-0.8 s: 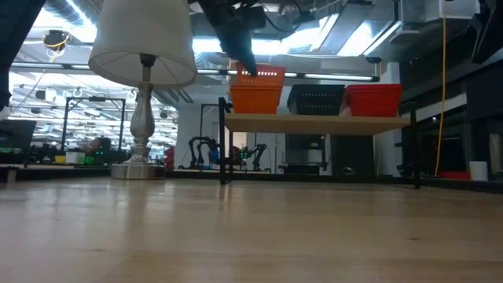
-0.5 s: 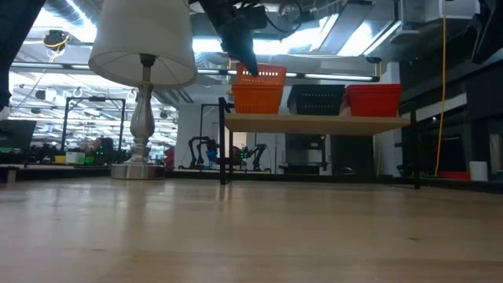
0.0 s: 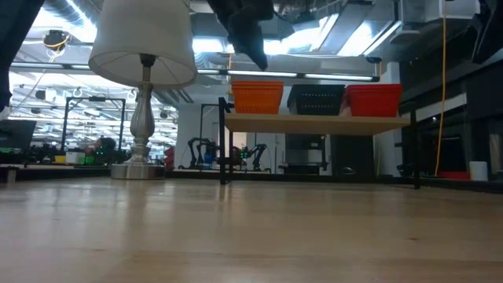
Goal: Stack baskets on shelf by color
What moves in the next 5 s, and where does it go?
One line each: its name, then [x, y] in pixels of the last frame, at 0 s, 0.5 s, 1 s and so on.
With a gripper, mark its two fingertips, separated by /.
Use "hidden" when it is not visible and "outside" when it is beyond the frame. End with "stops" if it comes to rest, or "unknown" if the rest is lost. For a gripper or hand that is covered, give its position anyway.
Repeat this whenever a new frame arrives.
robot's left gripper: [266, 65]/[267, 64] [214, 32]/[212, 27] [184, 31]/[180, 26] [176, 48]/[172, 43] [178, 50]/[175, 45] [178, 52]/[175, 47] [178, 52]/[175, 47] [157, 56]/[152, 50] [137, 83]/[132, 77] [136, 78]/[130, 72] [137, 79]/[131, 73]
robot's right gripper: [492, 53]/[486, 60] [498, 36]/[488, 44] [408, 16]/[410, 19] [391, 42]/[394, 43] [387, 77]/[389, 76] [394, 84]/[395, 83] [399, 85]/[400, 84] [417, 41]/[418, 43] [471, 14]/[470, 23] [429, 23]/[424, 35] [399, 71]/[396, 77]

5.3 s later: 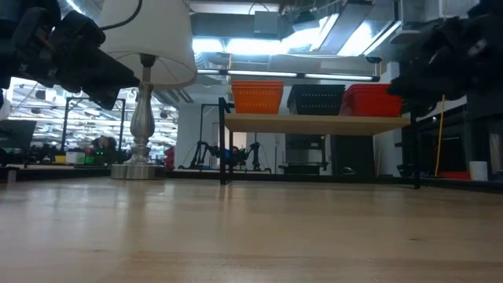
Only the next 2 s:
robot's right gripper: [391, 85]/[387, 90] [423, 43]/[413, 49] [429, 35]/[418, 43] stops

